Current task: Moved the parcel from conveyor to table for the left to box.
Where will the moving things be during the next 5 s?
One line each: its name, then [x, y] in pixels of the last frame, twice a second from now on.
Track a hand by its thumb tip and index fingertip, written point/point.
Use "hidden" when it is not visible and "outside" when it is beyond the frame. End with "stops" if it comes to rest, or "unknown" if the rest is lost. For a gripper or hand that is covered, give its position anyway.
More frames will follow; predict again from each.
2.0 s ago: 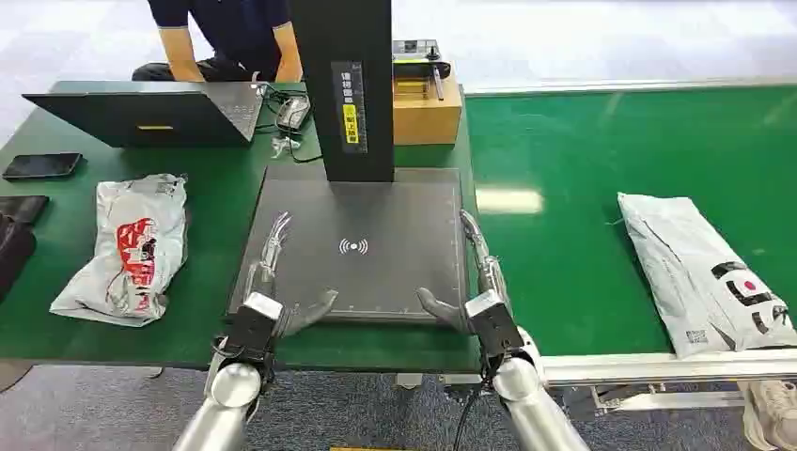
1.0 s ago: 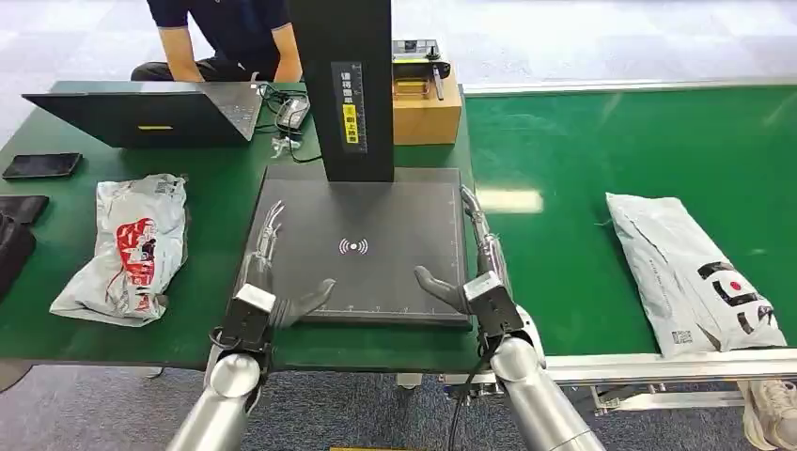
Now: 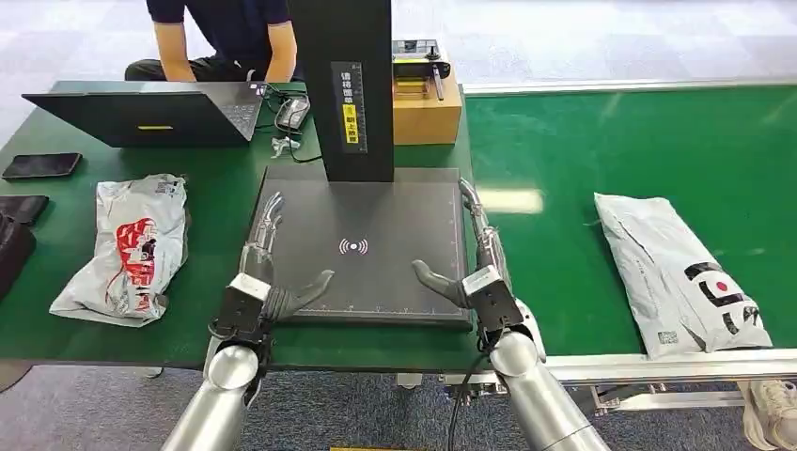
white mailer bag with black logo: [675, 277] [669, 277] [662, 277] [655, 278] [649, 278] [643, 278] [636, 278] [630, 278] [624, 278] [617, 278] [610, 278]
left robot hand: [331, 272]/[280, 193] [334, 274]/[283, 196] [333, 275]/[282, 196] [333, 275]/[281, 197] [335, 275]/[285, 195] [338, 275]/[288, 194] [343, 275]/[295, 193] [350, 273]/[305, 191] [355, 278]/[312, 196] [359, 278]/[317, 197] [362, 278]/[321, 196]
right robot hand: [415, 262]/[461, 179] [413, 263]/[460, 179] [413, 263]/[459, 180] [413, 263]/[458, 181] [419, 266]/[464, 185] [424, 269]/[470, 188] [434, 272]/[481, 193] [450, 275]/[499, 200] [472, 274]/[527, 208] [492, 274]/[555, 214] [512, 276]/[581, 222]

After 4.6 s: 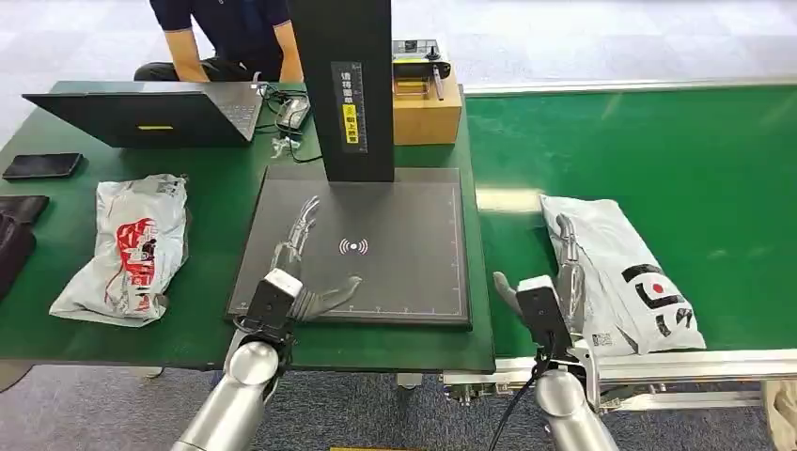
white mailer bag with black logo: [615, 278] [609, 278] [603, 278] [597, 279] [590, 279] [584, 280] [578, 280] [572, 280] [566, 280] [560, 279] [555, 279]
right robot hand: [496, 274]/[560, 216] [516, 276]/[586, 224] [534, 277]/[608, 230] [540, 276]/[615, 228] [554, 279]/[630, 238] [560, 285]/[636, 248] [560, 290]/[635, 254] [544, 310]/[610, 268] [527, 319]/[589, 278] [524, 324]/[582, 284] [525, 325]/[584, 285]

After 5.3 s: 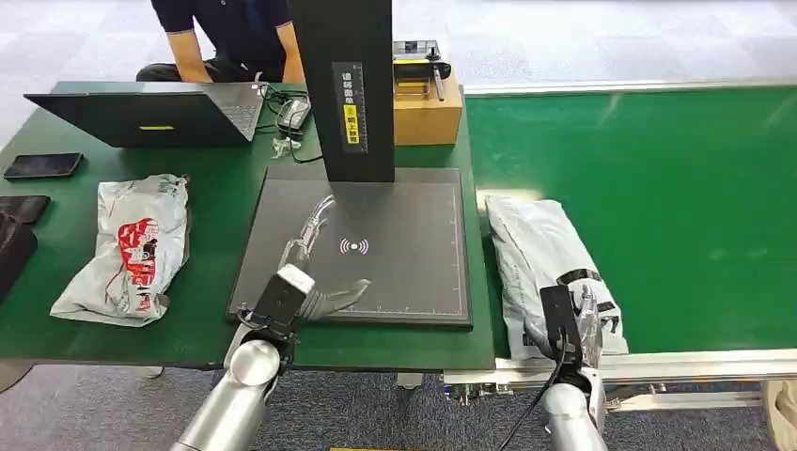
white mailer bag with black logo: [552, 279] [545, 278] [540, 278] [536, 278] [535, 277] [524, 268] [514, 263] [511, 258] [446, 244] [378, 223] [377, 235]
left robot hand: [369, 282]/[333, 196] [369, 281]/[333, 196] [368, 282]/[332, 196] [367, 283]/[331, 197] [367, 284]/[331, 198] [367, 285]/[329, 197] [367, 287]/[329, 199] [366, 286]/[326, 199] [359, 285]/[314, 202] [329, 275]/[274, 205] [296, 271]/[229, 213]
right robot hand: [527, 324]/[585, 285] [531, 319]/[583, 286] [540, 316]/[581, 287] [547, 314]/[579, 287] [548, 297]/[574, 275] [547, 268]/[563, 254] [543, 258]/[558, 246] [539, 251]/[554, 240] [481, 225]/[496, 212] [413, 193]/[425, 179] [418, 201]/[431, 183]

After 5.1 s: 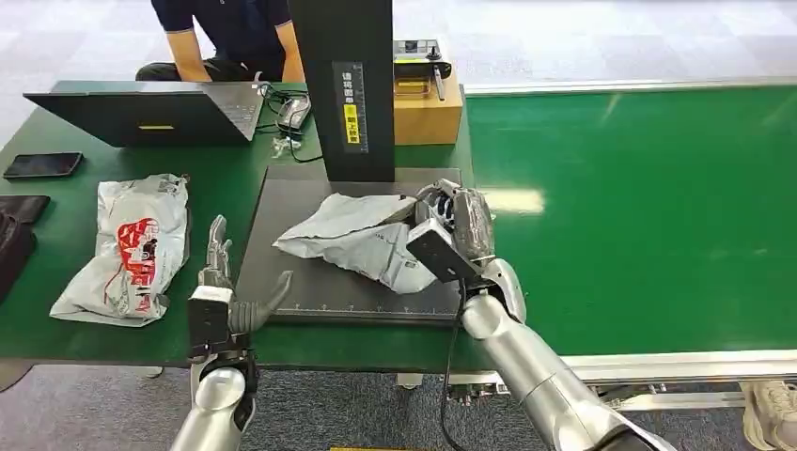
white mailer bag with black logo: [377, 239] [376, 245] [378, 250] [379, 250] [379, 250] [379, 250] [379, 250] [377, 252] [375, 255] [372, 258] [371, 265]
left robot hand: [290, 272]/[222, 216] [290, 263]/[223, 206] [296, 258]/[231, 194] [303, 256]/[239, 191] [318, 261]/[264, 190] [334, 272]/[314, 187] [338, 273]/[356, 198] [347, 269]/[373, 219] [342, 264]/[363, 226] [338, 259]/[353, 233] [333, 251]/[339, 232]
right robot hand: [421, 204]/[435, 186] [418, 237]/[455, 184] [426, 254]/[468, 185] [424, 257]/[469, 183] [428, 262]/[472, 177] [444, 268]/[495, 175] [453, 271]/[507, 177] [452, 272]/[506, 179] [449, 274]/[502, 180] [445, 276]/[498, 182] [442, 277]/[494, 184]
human hand: outside outside outside outside outside outside outside [238, 51]/[246, 57] [232, 60]/[239, 69] [225, 68]/[231, 81] [221, 74]/[226, 88]

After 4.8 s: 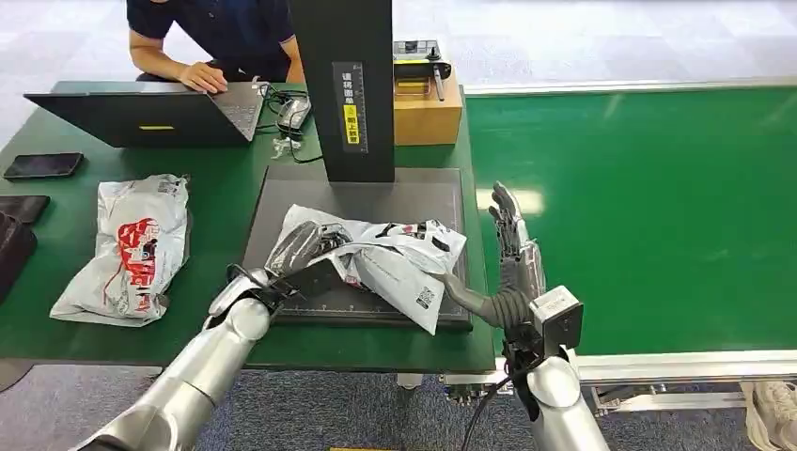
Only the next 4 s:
white mailer bag with black logo: [370, 260] [372, 273] [342, 255] [274, 203] [227, 200] [180, 197] [172, 213] [173, 234] [174, 255]
left robot hand: [335, 255]/[347, 237] [330, 245]/[326, 224] [263, 222]/[261, 196] [203, 191]/[209, 176] [178, 196]/[173, 194] [153, 202]/[137, 213] [137, 194]/[100, 206] [123, 184]/[62, 194] [109, 173]/[25, 181]
right robot hand: [443, 277]/[496, 183] [441, 278]/[492, 186] [440, 293]/[492, 202] [440, 293]/[492, 203] [436, 289]/[488, 200] [433, 285]/[484, 196] [433, 284]/[486, 197] [435, 285]/[490, 198] [437, 285]/[494, 199]

